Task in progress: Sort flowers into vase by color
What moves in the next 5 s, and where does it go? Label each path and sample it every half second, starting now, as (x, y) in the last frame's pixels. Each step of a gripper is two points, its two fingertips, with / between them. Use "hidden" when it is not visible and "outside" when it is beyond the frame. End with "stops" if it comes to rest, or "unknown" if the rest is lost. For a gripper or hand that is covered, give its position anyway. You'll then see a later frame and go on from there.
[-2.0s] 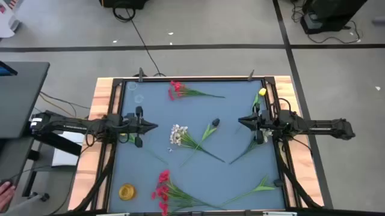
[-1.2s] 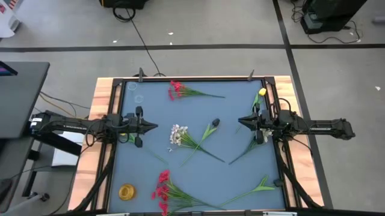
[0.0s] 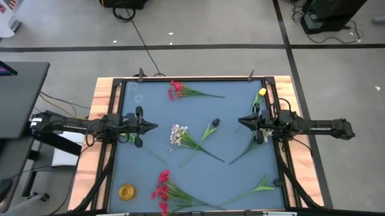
robot's left gripper: (158, 126)/(158, 126) (158, 126)/(158, 126) (158, 122)/(158, 122) (157, 121)/(157, 121) (156, 118)/(156, 118) (156, 117)/(156, 117) (156, 116)/(156, 116) (155, 113)/(155, 113) (154, 110)/(155, 113) stops
robot's right gripper: (238, 121)/(238, 119) (238, 121)/(238, 119) (239, 121)/(238, 119) (245, 110)/(245, 109) (240, 106)/(240, 106) (227, 99)/(227, 99) (224, 103)/(225, 103) (237, 128)/(241, 128) (247, 143)/(256, 145) (247, 146)/(255, 150) (246, 145)/(247, 145)

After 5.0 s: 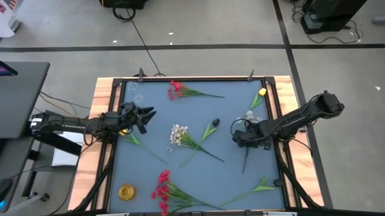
white flower bunch: (250, 136) (230, 122) (202, 111) (172, 102) (148, 95) (146, 95) (146, 95) (114, 78) (108, 65) (112, 55) (115, 63)
robot's left gripper: (154, 108)/(156, 112) (156, 112)/(157, 116) (153, 110)/(155, 116) (152, 108)/(153, 114) (152, 110)/(153, 116) (158, 108)/(159, 111) (155, 115)/(155, 115) (136, 95)/(136, 95) (125, 79)/(125, 79) (127, 68)/(127, 69) (128, 72)/(129, 73)
robot's right gripper: (246, 145)/(247, 145) (232, 136)/(232, 137) (197, 117)/(197, 116) (171, 117)/(171, 116) (153, 105)/(154, 104) (153, 106)/(153, 105) (154, 103)/(155, 101) (166, 81)/(169, 76) (169, 80)/(172, 76) (170, 75)/(173, 71) (174, 71)/(177, 68)

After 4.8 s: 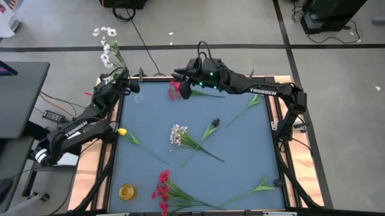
white flower bunch: (112, 57) (119, 73) (119, 71) (120, 70) (120, 70) (120, 70) (120, 70) (120, 70) (120, 70) (120, 68) (123, 68)
yellow tulip: (249, 105) (249, 105) (249, 105) (249, 105) (249, 105) (249, 105) (248, 104) (240, 101) (213, 93) (191, 97) (180, 98)
robot's left gripper: (128, 71)/(128, 71) (128, 79)/(132, 80) (122, 92)/(131, 93) (118, 104)/(127, 106) (117, 110)/(126, 111) (119, 111)/(127, 112) (119, 111)/(127, 112) (121, 113)/(129, 114) (136, 108)/(140, 111) (148, 107)/(147, 112) (163, 108)/(162, 114)
robot's right gripper: (172, 75)/(175, 71) (182, 75)/(186, 72) (216, 87)/(221, 86) (237, 104)/(242, 103) (240, 110)/(245, 111) (243, 107)/(247, 109) (244, 105)/(248, 108) (242, 106)/(242, 106) (209, 100)/(209, 100) (189, 113)/(189, 113) (174, 111)/(175, 111)

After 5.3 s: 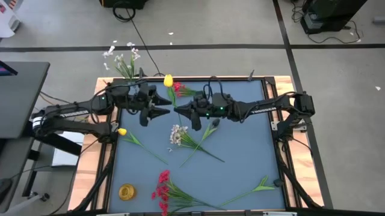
yellow tulip: (173, 98) (177, 96) (176, 97) (175, 97) (173, 94) (128, 77) (120, 67) (122, 68) (125, 75) (128, 87) (128, 88)
robot's left gripper: (172, 103)/(170, 111) (175, 100)/(174, 107) (174, 97)/(174, 104) (178, 99)/(178, 103) (172, 94)/(172, 95) (128, 75)/(129, 75) (119, 64)/(120, 64) (121, 66)/(122, 66) (120, 72)/(124, 72) (122, 90)/(131, 89) (112, 90)/(121, 90)
robot's right gripper: (174, 110)/(174, 110) (174, 108)/(174, 108) (174, 109)/(174, 108) (175, 106)/(175, 106) (178, 105)/(179, 101) (181, 107)/(184, 104) (181, 106)/(184, 103) (181, 106)/(184, 103) (184, 107)/(187, 104) (189, 115)/(192, 113) (194, 120)/(198, 118)

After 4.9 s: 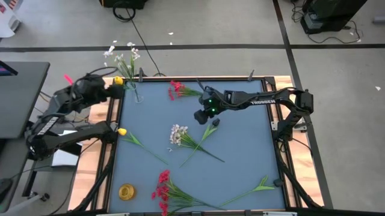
yellow tulip: (140, 145) (140, 145) (140, 145) (140, 144) (140, 144) (141, 144) (142, 133) (146, 108) (150, 82) (151, 58) (146, 45)
robot's left gripper: (111, 90)/(120, 89) (127, 100)/(131, 103) (131, 104)/(133, 110) (133, 111)/(132, 118) (131, 114)/(130, 121) (131, 107)/(132, 115) (135, 106)/(137, 114) (130, 96)/(133, 103) (126, 87)/(130, 92) (138, 75)/(142, 80) (150, 53)/(153, 60)
robot's right gripper: (194, 120)/(198, 117) (195, 118)/(198, 115) (189, 121)/(192, 119) (162, 141)/(164, 135) (148, 151)/(149, 145) (153, 155)/(154, 150) (157, 153)/(157, 153) (157, 135)/(157, 135) (165, 108)/(165, 108) (176, 79)/(176, 79) (176, 71)/(176, 71)

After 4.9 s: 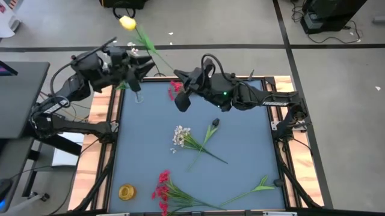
yellow tulip: (147, 44) (144, 46) (143, 49) (135, 68) (129, 69) (125, 72) (125, 77) (126, 78) (128, 77) stops
robot's left gripper: (151, 57)/(154, 63) (151, 49)/(154, 54) (154, 50)/(155, 51) (142, 62)/(142, 62) (131, 63)/(132, 63) (125, 65)/(125, 65) (123, 71)/(127, 72) (103, 65)/(115, 69) (119, 67)/(125, 76) (132, 72)/(136, 81) (142, 77)/(145, 85)
robot's right gripper: (175, 71)/(175, 71) (175, 71)/(175, 71) (175, 72)/(175, 70) (184, 78)/(189, 74) (185, 78)/(189, 73) (186, 72)/(190, 68) (185, 73)/(190, 69) (186, 74)/(192, 70) (184, 105)/(189, 102) (187, 139)/(191, 133) (194, 148)/(197, 139)

